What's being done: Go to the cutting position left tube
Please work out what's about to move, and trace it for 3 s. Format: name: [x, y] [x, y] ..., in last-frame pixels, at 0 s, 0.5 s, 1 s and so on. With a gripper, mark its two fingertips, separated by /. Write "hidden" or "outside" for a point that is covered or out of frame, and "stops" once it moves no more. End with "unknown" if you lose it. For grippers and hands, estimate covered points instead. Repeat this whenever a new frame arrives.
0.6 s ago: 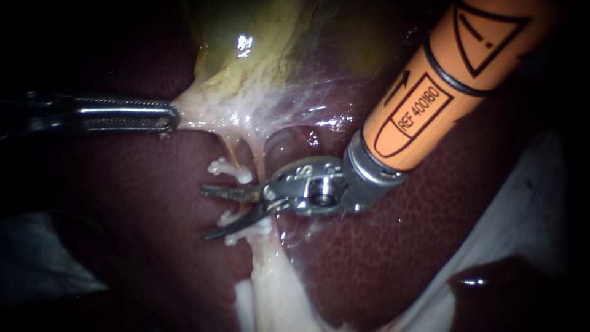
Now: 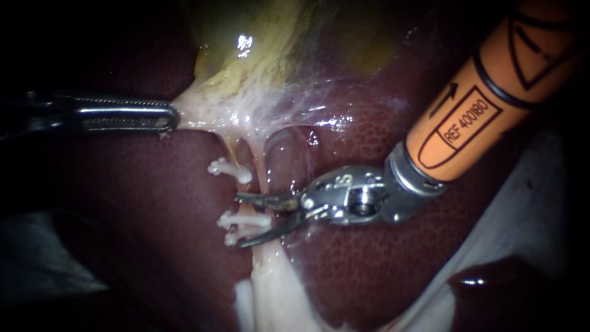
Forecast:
yellowish tube with white clips: [242, 192] [242, 192] [242, 192] [242, 192] [231, 193] stops
right gripper: [235, 197]/[236, 244] [251, 192]/[252, 236] [251, 180]/[249, 219] [228, 195]/[231, 236] [189, 197]/[191, 237] [180, 196]/[182, 236] [175, 196]/[177, 236]

